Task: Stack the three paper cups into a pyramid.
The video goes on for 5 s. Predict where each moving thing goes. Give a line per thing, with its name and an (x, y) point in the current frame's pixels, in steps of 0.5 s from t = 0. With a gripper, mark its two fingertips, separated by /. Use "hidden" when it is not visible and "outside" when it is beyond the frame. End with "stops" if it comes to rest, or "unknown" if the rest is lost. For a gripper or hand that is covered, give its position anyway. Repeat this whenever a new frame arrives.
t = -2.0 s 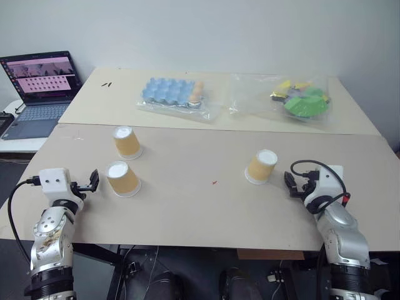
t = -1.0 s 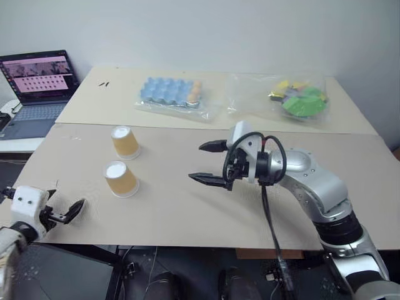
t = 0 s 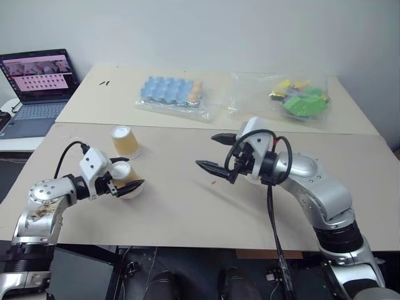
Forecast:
tan paper cup: (126, 180) (140, 173) (182, 176) (203, 178) (202, 178) (205, 178) (205, 178) (204, 178) (204, 178) (213, 188) (218, 192)
tan paper cup: (126, 142) (130, 141) (128, 141) (129, 141) (128, 142) (133, 140) (134, 138) (134, 139) (150, 122) (174, 172) (175, 176)
left gripper: (144, 181)/(129, 159) (155, 170)/(139, 153) (197, 178)/(187, 158) (216, 183)/(208, 159) (171, 157)/(152, 140) (137, 145)/(108, 140) (147, 128)/(123, 121) (146, 125)/(128, 119) (162, 111)/(147, 101) (190, 171)/(185, 153) (191, 177)/(188, 158)
right gripper: (195, 161)/(211, 137) (199, 156)/(215, 132) (203, 148)/(220, 126) (210, 148)/(228, 125) (210, 152)/(227, 131) (211, 156)/(228, 135) (216, 160)/(233, 139) (217, 159)/(235, 139) (217, 158)/(235, 138) (219, 155)/(237, 136) (221, 153)/(240, 135)

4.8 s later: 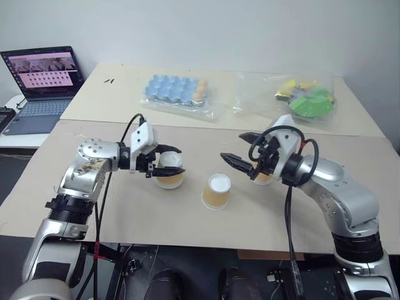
tan paper cup: (169, 170) (184, 184) (194, 186) (192, 185) (190, 184) stops
tan paper cup: (264, 168) (267, 169) (267, 169) (268, 169) (266, 168) (265, 168) (263, 164) (250, 145) (236, 126) (219, 148) (214, 156)
left gripper: (186, 170)/(182, 152) (199, 186)/(198, 167) (210, 189)/(209, 169) (204, 184)/(201, 159) (194, 180)/(188, 152) (184, 180)/(175, 153) (180, 188)/(169, 162) (182, 191)/(172, 164) stops
right gripper: (220, 154)/(239, 136) (223, 152)/(242, 133) (224, 152)/(244, 133) (242, 154)/(262, 134) (261, 166)/(280, 149) (266, 172)/(285, 158) (253, 160)/(272, 146) (241, 143)/(259, 124) (229, 126)/(246, 101) (211, 148)/(223, 123) (206, 157)/(216, 132)

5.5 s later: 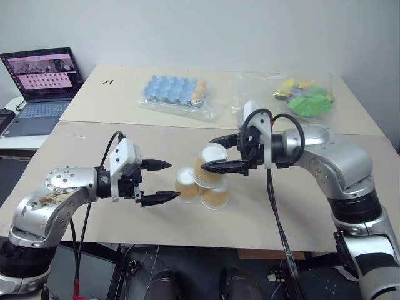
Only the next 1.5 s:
tan paper cup: (209, 165) (204, 170) stops
left gripper: (181, 193)/(172, 165) (181, 192)/(172, 164) (180, 191)/(171, 163) (176, 185)/(165, 159)
right gripper: (200, 166)/(209, 142) (194, 173)/(203, 145) (198, 156)/(206, 127) (209, 126)/(217, 98)

